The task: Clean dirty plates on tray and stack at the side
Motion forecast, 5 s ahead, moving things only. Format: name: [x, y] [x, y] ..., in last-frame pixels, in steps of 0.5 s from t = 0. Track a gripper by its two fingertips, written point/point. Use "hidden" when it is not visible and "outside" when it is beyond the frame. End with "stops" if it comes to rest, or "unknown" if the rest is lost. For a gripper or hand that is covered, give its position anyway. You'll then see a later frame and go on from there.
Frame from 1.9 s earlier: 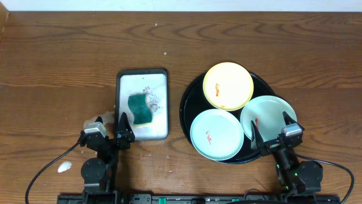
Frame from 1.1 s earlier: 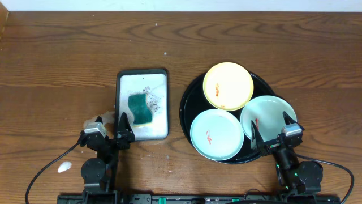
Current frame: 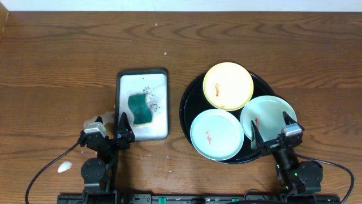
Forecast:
green and yellow sponge: [140, 109] [140, 109] [140, 109] [140, 109] [140, 109] [140, 109] [143, 112] [143, 113] [142, 113] [141, 117] [143, 117]
robot's left gripper: [101, 118]/[124, 114] [105, 115]/[128, 114] [104, 107]/[130, 108] [102, 100]/[129, 97] [119, 116]/[141, 110] [134, 117]/[145, 114] [144, 117]/[149, 116] [136, 114]/[149, 111] [142, 113]/[143, 113] [133, 118]/[147, 115] [139, 118]/[141, 118]
robot's right gripper: [252, 122]/[281, 113] [251, 121]/[281, 113] [256, 117]/[288, 104] [253, 96]/[282, 90] [242, 101]/[263, 98] [233, 109]/[249, 104] [242, 111]/[250, 110] [243, 118]/[251, 118] [242, 125]/[250, 125] [240, 127]/[249, 126] [240, 130]/[250, 129]

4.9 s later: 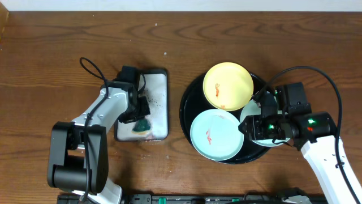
green and yellow sponge: [141, 119] [147, 111] [157, 106] [182, 115] [208, 123] [205, 121] [205, 116] [218, 119] [211, 120] [205, 114] [221, 123]
mint green plate: [217, 134] [217, 134] [216, 134] [215, 130] [213, 127] [212, 125] [212, 122] stops
yellow plate: [228, 86] [228, 86] [228, 86] [231, 83] [233, 81] [235, 81] [241, 81] stops
robot's left gripper: [140, 117]/[141, 117] [138, 105]/[140, 105] [157, 103]/[159, 103] [176, 107]/[177, 107] [211, 121]/[212, 121] [201, 124]/[202, 124] [205, 112]/[207, 112] [227, 120]/[228, 120] [212, 122]/[214, 122] [198, 113]/[199, 113] [229, 124]/[231, 124]
robot's right gripper: [239, 128]/[251, 127] [240, 141]/[248, 141] [239, 140]/[239, 140] [236, 129]/[236, 129] stops

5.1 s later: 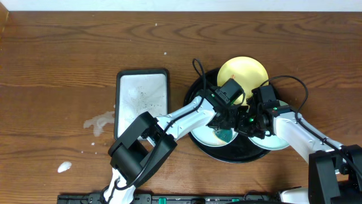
green and yellow sponge: [225, 126] [213, 117] [201, 108] [167, 93] [142, 109] [138, 114] stops
mint green plate: [214, 122] [214, 123] [215, 124] [228, 120] [230, 117] [229, 114] [228, 111] [227, 109] stops
robot's left gripper: [229, 126]/[230, 126] [205, 121]/[206, 121] [195, 108]/[196, 108] [162, 91]/[164, 91] [131, 101]/[143, 98] [121, 98]/[143, 94] [115, 100]/[141, 96] stops
robot's right gripper: [236, 129]/[236, 129] [236, 129]/[236, 129] [236, 130]/[236, 130] [254, 123]/[254, 123] [257, 111]/[257, 111] [250, 110]/[250, 110] [250, 107]/[250, 107] stops

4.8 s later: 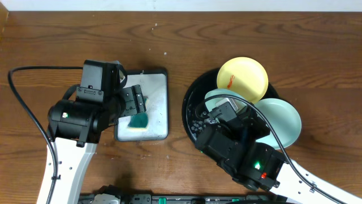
mint green plate: [227, 108] [231, 109] [235, 110] [247, 102] [289, 87] [327, 101] [323, 108] stops
mint green plate: [273, 124] [273, 124] [273, 124] [273, 124] [273, 124] [273, 124] [273, 124] [273, 124] [265, 119] [246, 124] [227, 133]
robot's right gripper: [249, 106]/[249, 106] [249, 105]/[249, 105] [256, 102]/[256, 102] [262, 97]/[262, 97] [324, 99]/[324, 99] [347, 123]/[347, 123] [315, 99]/[327, 112] [293, 118]/[303, 124] [292, 133]/[292, 133] [267, 127]/[267, 127] [251, 128]/[259, 131]

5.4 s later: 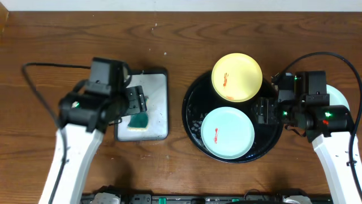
green and yellow sponge: [139, 113] [139, 113] [139, 113] [144, 111] [159, 106] [176, 104] [199, 118] [216, 131] [226, 133] [233, 128] [225, 122]
yellow plate: [237, 77] [237, 77] [237, 77] [237, 77] [237, 77] [237, 77] [237, 77] [237, 77] [241, 77] [246, 76] [248, 77]
robot's left gripper: [120, 102]/[143, 98] [135, 117]/[149, 115] [133, 118]/[148, 116] [136, 116]/[144, 115] [138, 115]/[139, 115] [176, 102]/[177, 102] [210, 114]/[211, 114] [227, 137]/[229, 137] [201, 126]/[202, 126] [234, 127]/[235, 127] [228, 140]/[230, 140]
robot's right gripper: [252, 108]/[272, 108] [248, 116]/[268, 115] [252, 117]/[263, 117] [252, 122]/[264, 122] [258, 125]/[262, 125] [250, 132]/[254, 133] [251, 133]/[251, 133] [251, 133]/[251, 133] [247, 134]/[247, 134] [250, 133]/[250, 133] [250, 133]/[250, 133]

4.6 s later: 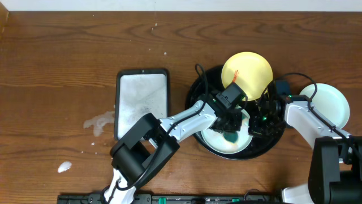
green and yellow sponge: [234, 127] [223, 121] [213, 115] [227, 127] [235, 134] [225, 125] [204, 113] [176, 101] [151, 109] [137, 112] [137, 112]
mint green plate: [226, 128] [225, 127] [223, 126] [224, 127] [226, 128] [226, 128] [227, 127] [233, 124] [239, 117] [240, 114] [238, 112]
robot's left gripper: [237, 130]/[238, 130] [223, 138]/[225, 139] [201, 114]/[202, 114] [225, 115]/[226, 116] [241, 137]/[243, 138] [221, 120]/[222, 121] [205, 117]/[206, 118] [163, 93]/[166, 93] [128, 101]/[142, 98] [123, 96]/[144, 91] [120, 96]/[145, 90]
robot's right gripper: [250, 133]/[250, 133] [250, 133]/[250, 133] [247, 134]/[247, 134] [249, 134]/[249, 134] [250, 134]/[250, 134] [250, 134]/[250, 134] [249, 134]/[249, 134] [259, 125]/[259, 125] [269, 114]/[269, 114] [261, 107]/[261, 107] [254, 106]/[254, 106]

